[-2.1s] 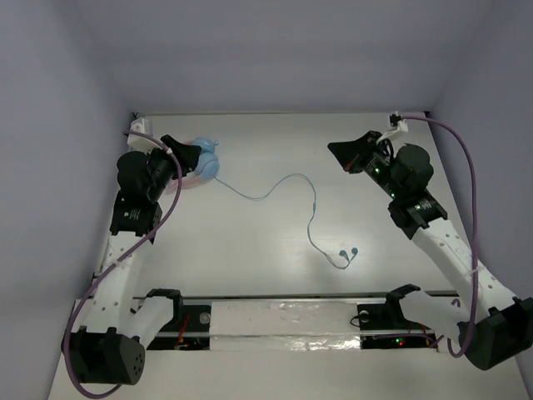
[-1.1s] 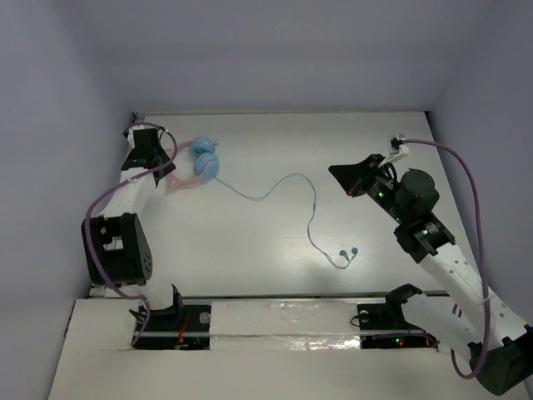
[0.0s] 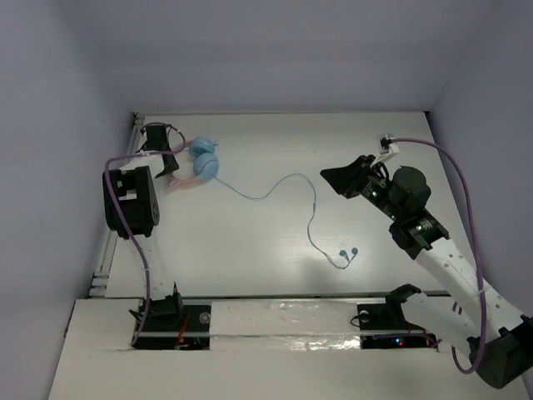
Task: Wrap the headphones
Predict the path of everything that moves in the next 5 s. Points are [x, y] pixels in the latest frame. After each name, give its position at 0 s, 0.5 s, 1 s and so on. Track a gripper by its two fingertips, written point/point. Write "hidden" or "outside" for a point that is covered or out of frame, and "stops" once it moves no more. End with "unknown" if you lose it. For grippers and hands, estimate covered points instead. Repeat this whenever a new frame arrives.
pink and blue cat-ear headphones with cable: [197, 163] [202, 152] [227, 122] [234, 112] [236, 99] [235, 86] [232, 70] [229, 59] [222, 47] [215, 43] [208, 49]
robot's left gripper: [164, 174]/[171, 171] [170, 169]/[172, 168] [190, 124]/[193, 123] [198, 110]/[202, 109] [200, 95]/[203, 95] [199, 84]/[202, 83] [195, 65]/[198, 64] [193, 60]/[196, 60] [188, 48]/[191, 47] [179, 38]/[182, 37] [173, 60]/[176, 58]
robot's right gripper: [321, 171]/[323, 171] [320, 170]/[320, 170] [303, 174]/[305, 174] [288, 179]/[304, 171] [284, 180]/[299, 172] [287, 180]/[300, 176] [287, 198]/[299, 197] [275, 214]/[288, 213] [274, 224]/[286, 223] [276, 233]/[285, 233] [262, 246]/[262, 246]

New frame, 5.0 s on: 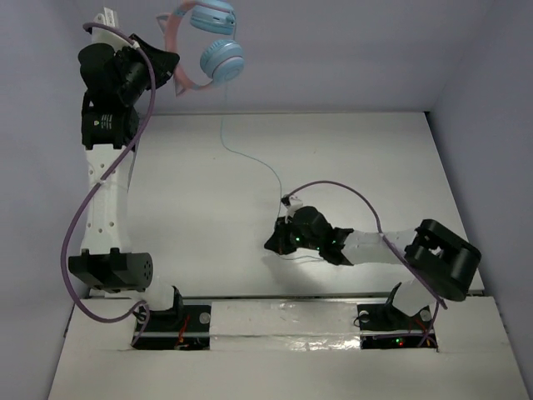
pink and blue cat-ear headphones with cable: [208, 45] [222, 105] [267, 152] [278, 168] [297, 198] [300, 213] [305, 217] [302, 208] [287, 182] [277, 153] [275, 143]
robot's left gripper: [173, 56]/[176, 54] [189, 122]/[192, 120] [237, 151]/[240, 150] [251, 164]/[254, 163] [265, 190]/[268, 190] [272, 203]/[275, 204] [278, 204]/[281, 205] [275, 191]/[277, 192] [258, 168]/[261, 169] [240, 140]/[244, 141] [238, 136]/[241, 136]
robot's right gripper: [264, 246]/[264, 246] [256, 225]/[256, 225] [268, 179]/[268, 179] [260, 154]/[260, 154] [291, 113]/[291, 113] [317, 89]/[317, 89] [327, 100]/[327, 100] [343, 126]/[343, 126] [318, 144]/[336, 146] [312, 173]/[323, 172] [290, 187]/[303, 181]

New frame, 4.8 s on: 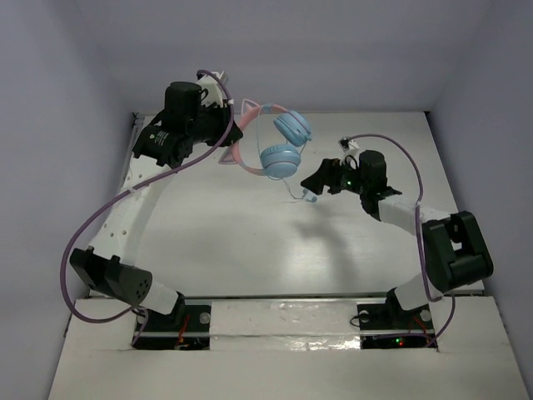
pink and blue cat-ear headphones with cable: [275, 142] [274, 144] [274, 141] [268, 123] [259, 95] [244, 94] [239, 121] [254, 168] [267, 199] [277, 208] [281, 211]
robot's left gripper: [239, 133]/[242, 133] [239, 137]/[242, 137] [239, 130]/[243, 130] [235, 122]/[239, 123] [220, 94]/[223, 94] [199, 90]/[203, 89] [203, 126]/[206, 125] [226, 170]/[229, 170] [235, 193]/[238, 193] [248, 200]/[251, 201] [250, 197]/[253, 198]
robot's right gripper: [301, 183]/[315, 180] [280, 190]/[293, 182] [276, 191]/[287, 186] [278, 190]/[278, 190] [270, 226]/[270, 226] [260, 243]/[260, 243] [246, 245]/[246, 245] [261, 198]/[261, 198] [282, 171]/[282, 171] [296, 148]/[296, 148] [313, 154]/[313, 154]

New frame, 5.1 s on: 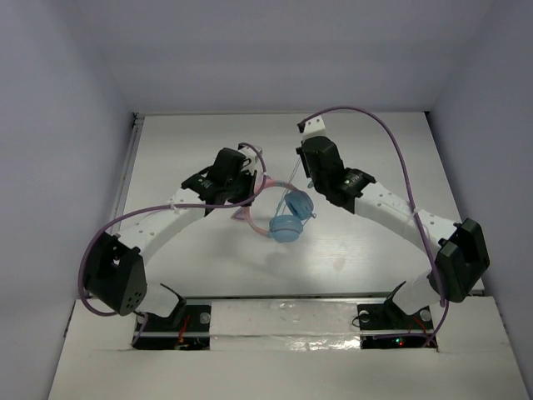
pink and blue cat-ear headphones with cable: [281, 212] [280, 201] [279, 182] [279, 164] [278, 166] [279, 164] [282, 147] [274, 147] [277, 155] stops
robot's left gripper: [251, 197]/[254, 198] [251, 185]/[254, 186] [250, 165]/[253, 165] [248, 149]/[251, 150] [248, 153]/[251, 154] [249, 152]/[252, 153] [251, 138]/[254, 138] [244, 142]/[247, 141] [249, 159]/[252, 158] [246, 167]/[249, 165] [245, 163]/[248, 162]
robot's right gripper: [314, 155]/[314, 155] [308, 172]/[309, 171] [299, 173]/[304, 172] [290, 188]/[302, 180] [287, 181]/[298, 171] [284, 178]/[284, 178] [272, 195]/[272, 195] [267, 205]/[267, 205] [255, 191]/[255, 191] [259, 177]/[259, 177] [270, 165]/[270, 165]

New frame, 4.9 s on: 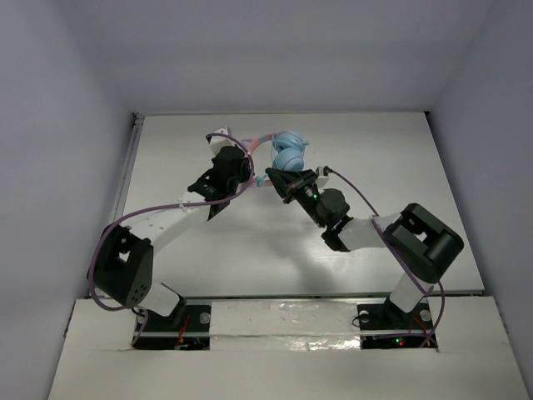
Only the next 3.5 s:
pink and blue cat-ear headphones with cable: [279, 156] [282, 166] [285, 189] [288, 188] [288, 176] stops
robot's left gripper: [245, 164]/[248, 163] [247, 171]/[250, 170] [256, 185]/[259, 185] [257, 186]/[261, 186] [251, 170]/[254, 169] [259, 166]/[262, 166] [256, 163]/[270, 162] [227, 116]/[257, 108]
robot's right gripper: [268, 167]/[268, 167] [274, 157]/[273, 162] [268, 150]/[269, 164] [294, 141]/[295, 144] [357, 149]/[358, 150] [375, 174]/[388, 181] [362, 183]/[382, 192] [384, 170]/[402, 180]

